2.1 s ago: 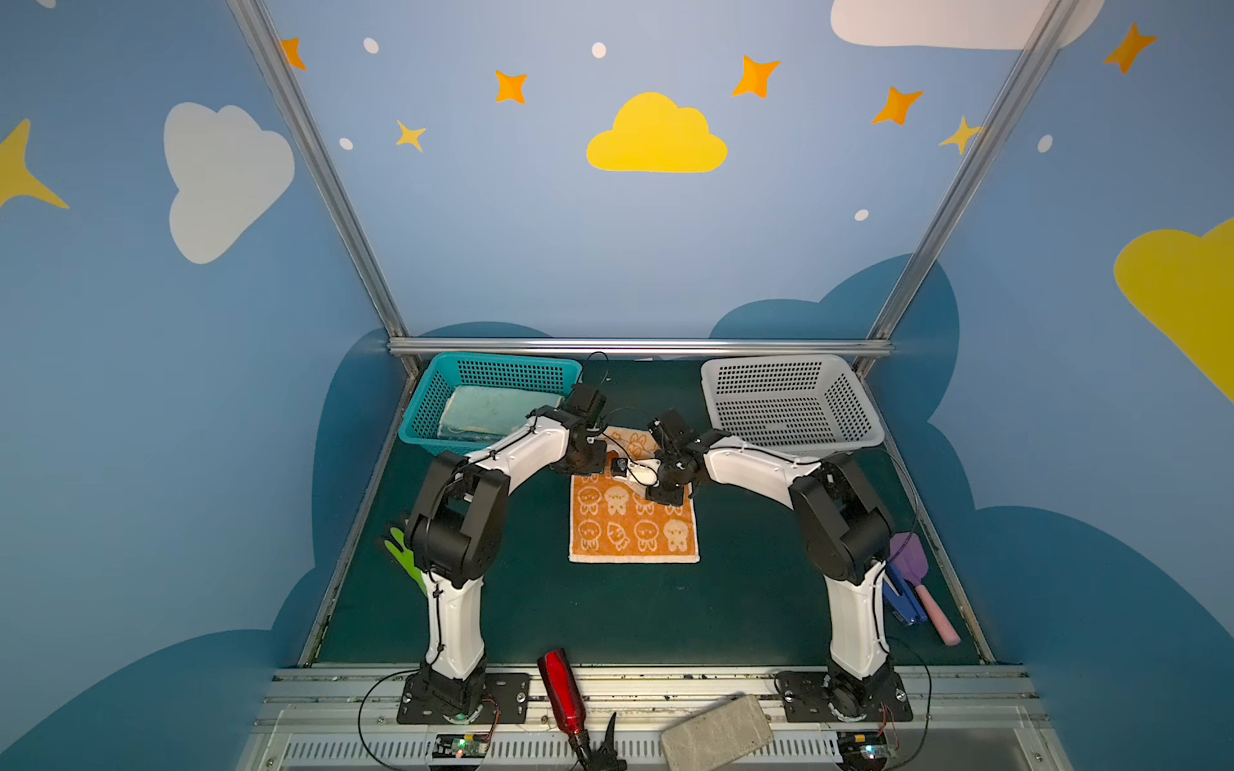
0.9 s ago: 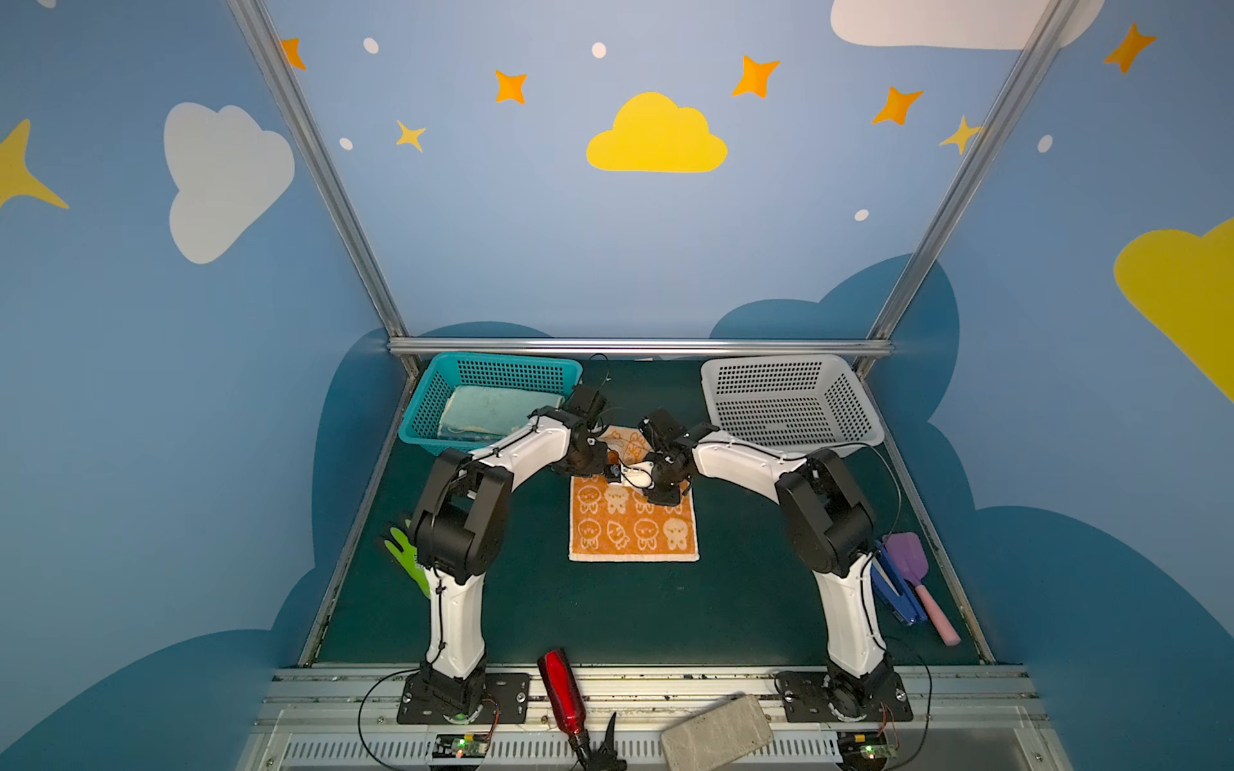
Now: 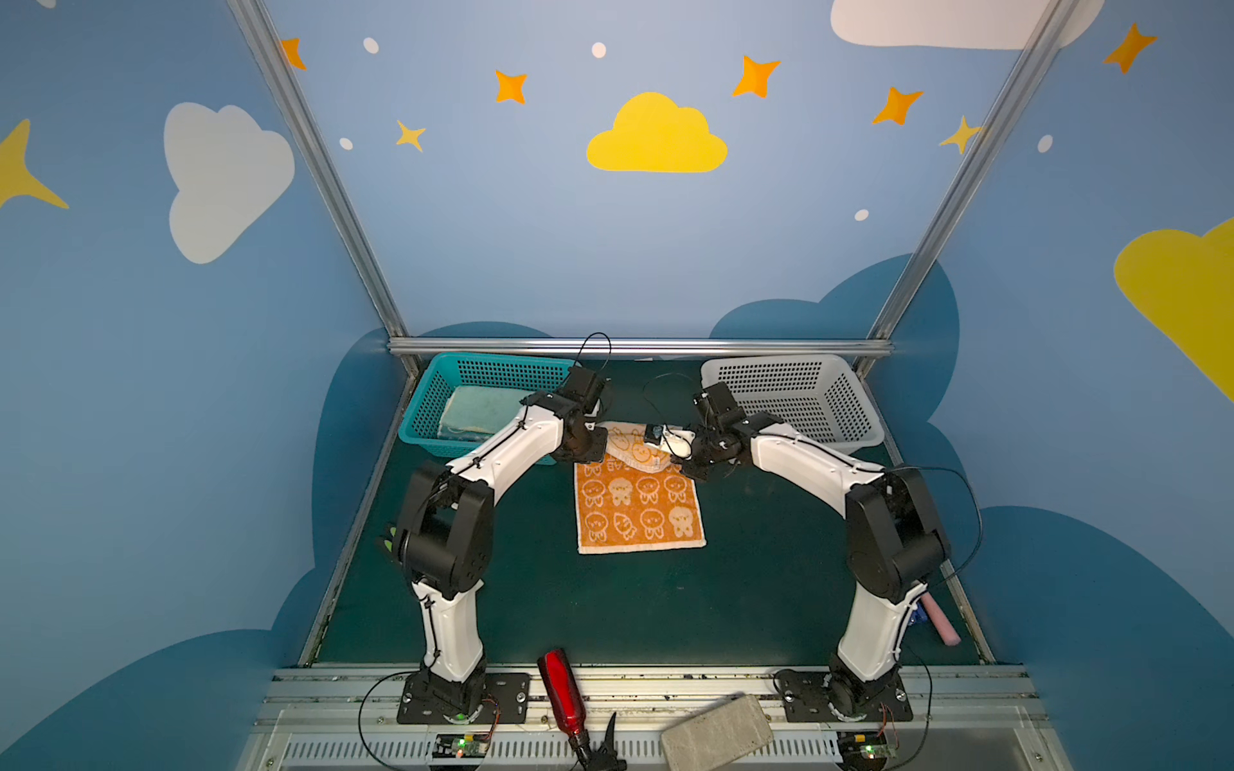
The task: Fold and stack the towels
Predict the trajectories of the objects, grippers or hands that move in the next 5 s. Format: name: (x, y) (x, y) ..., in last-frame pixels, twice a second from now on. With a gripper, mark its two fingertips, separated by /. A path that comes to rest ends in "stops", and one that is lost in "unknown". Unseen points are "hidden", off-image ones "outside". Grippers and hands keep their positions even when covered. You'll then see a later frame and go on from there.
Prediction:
orange rabbit-print towel: (638, 492) (640, 497) (641, 503) (643, 507) (644, 510) (644, 513) (644, 515) (644, 517) (644, 517) (654, 532) (648, 536)
robot's left gripper: (591, 452)/(591, 452) (593, 476)/(594, 476) (592, 504)/(592, 504) (591, 519)/(591, 519) (594, 503)/(595, 503) (589, 538)/(599, 543) (571, 531)/(603, 546) (584, 506)/(615, 518) (585, 530)/(613, 543) (594, 547)/(621, 562) (592, 511)/(623, 525)
robot's right gripper: (672, 461)/(672, 460) (686, 473)/(687, 472) (695, 502)/(695, 501) (699, 522)/(699, 521) (702, 517)/(702, 517) (699, 554)/(699, 553) (704, 551)/(708, 536) (688, 519)/(698, 512) (690, 545)/(701, 541) (703, 560)/(715, 556) (706, 537)/(721, 533)

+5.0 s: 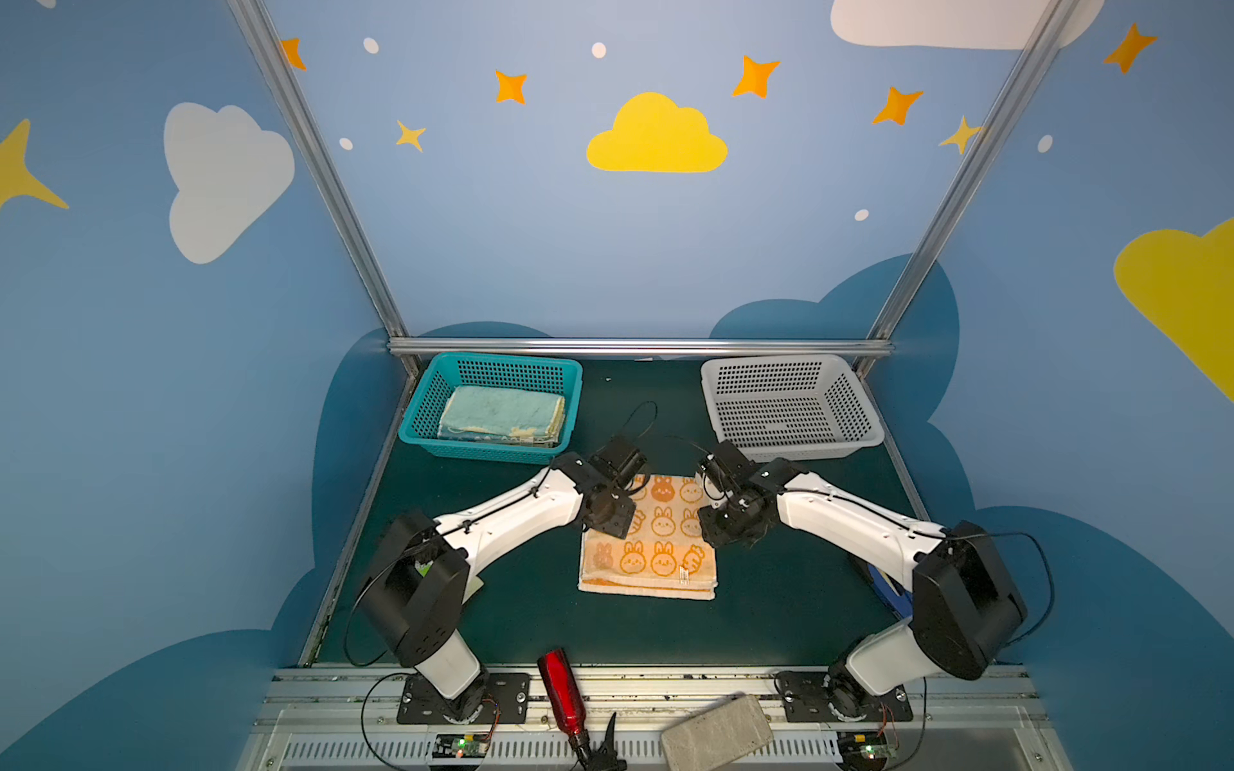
robot's left gripper: (592, 511)/(623, 525) (591, 479)/(616, 486) (590, 466)/(614, 472) (590, 468)/(612, 473) (594, 468)/(612, 473) (587, 468)/(606, 473) stops
robot's right gripper: (706, 538)/(721, 533) (691, 489)/(704, 481) (677, 480)/(687, 471) (696, 478)/(706, 468) (702, 478)/(710, 467) (696, 475)/(704, 463) (712, 463)/(722, 453) (685, 471)/(692, 459) (685, 480)/(690, 470) (689, 477)/(689, 477) (698, 470)/(698, 470)

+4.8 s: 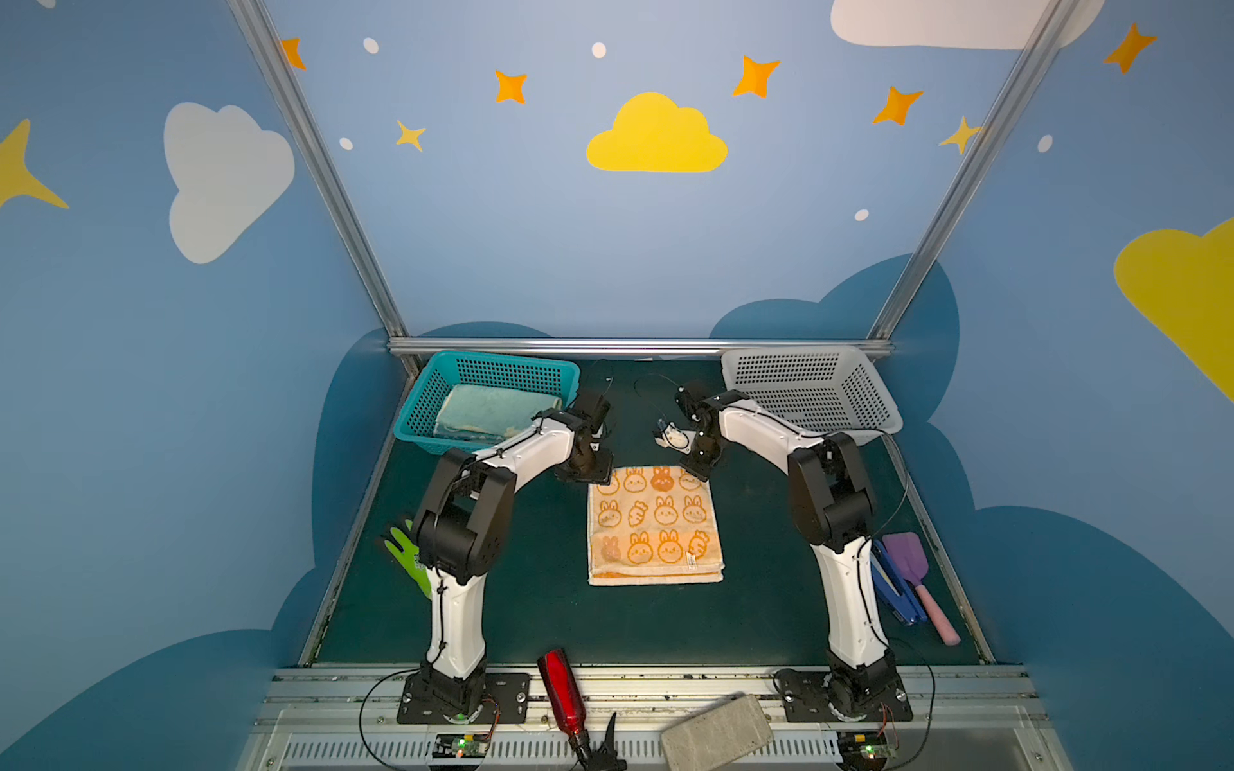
robot's left gripper: (582, 473)/(608, 478) (587, 469)/(610, 473) (589, 469)/(605, 471) (600, 469)/(600, 469) (603, 462)/(603, 462) (586, 455)/(586, 455) (590, 472)/(590, 472) (591, 498)/(591, 498) (592, 526)/(592, 526) (578, 535)/(600, 545) (567, 533)/(614, 539)
robot's right gripper: (696, 472)/(696, 471) (697, 471)/(698, 470) (698, 470)/(698, 470) (697, 470)/(697, 470) (691, 464)/(691, 464) (698, 456)/(699, 456) (698, 481)/(698, 481) (704, 506)/(704, 506) (710, 528)/(710, 528) (711, 543)/(713, 540) (665, 516)/(674, 511)

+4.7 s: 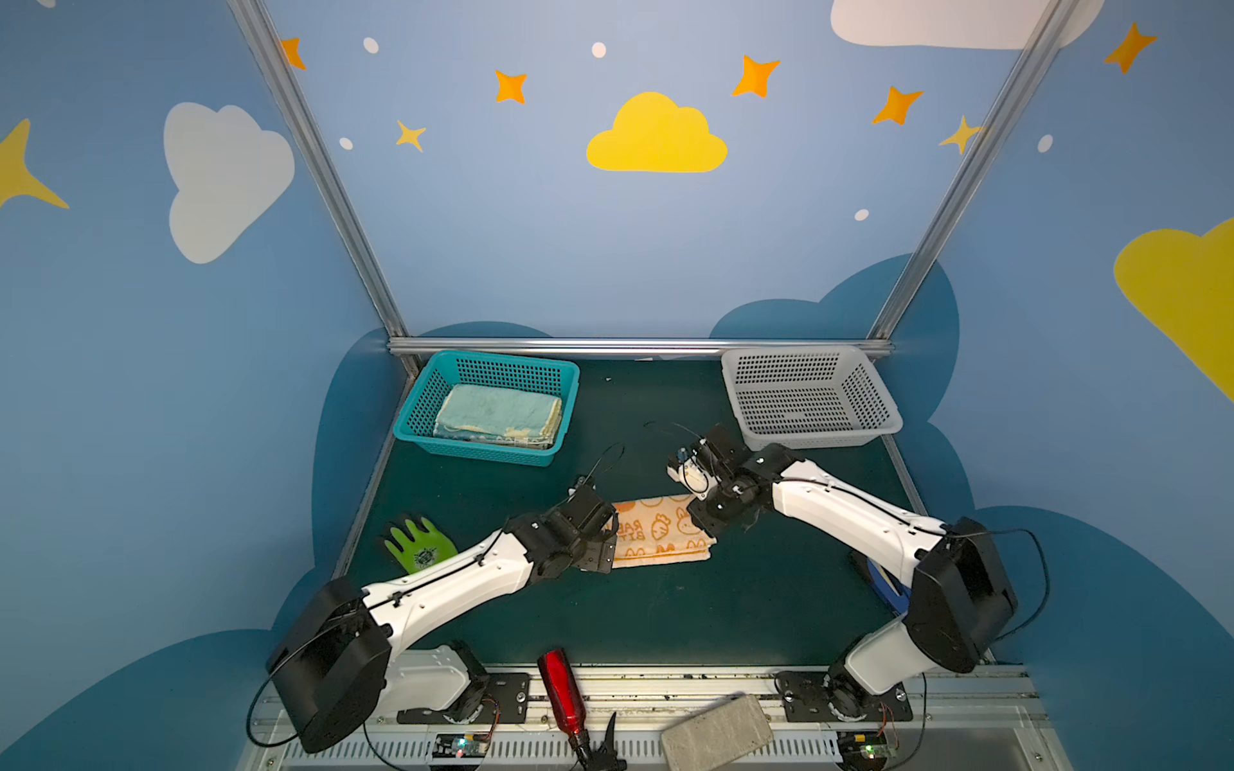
orange rabbit-print towel: (646, 532) (646, 532) (648, 533) (648, 524) (618, 473) (588, 422) (526, 403) (509, 416) stops
robot's left gripper: (562, 532)/(608, 547) (571, 543)/(616, 542) (594, 535)/(622, 530) (613, 534)/(614, 534) (612, 453)/(613, 453) (567, 386)/(568, 386) (487, 386)/(488, 386) (452, 403)/(492, 407) (449, 415)/(497, 413) (451, 465)/(499, 461) (462, 478)/(509, 474)
robot's right gripper: (695, 524)/(703, 517) (661, 523)/(671, 520) (665, 536)/(674, 534) (665, 535)/(674, 533) (690, 497)/(726, 492) (705, 511)/(741, 504) (718, 509)/(756, 500) (726, 507)/(765, 497) (756, 485)/(794, 478) (762, 469)/(798, 464) (766, 487)/(802, 481)

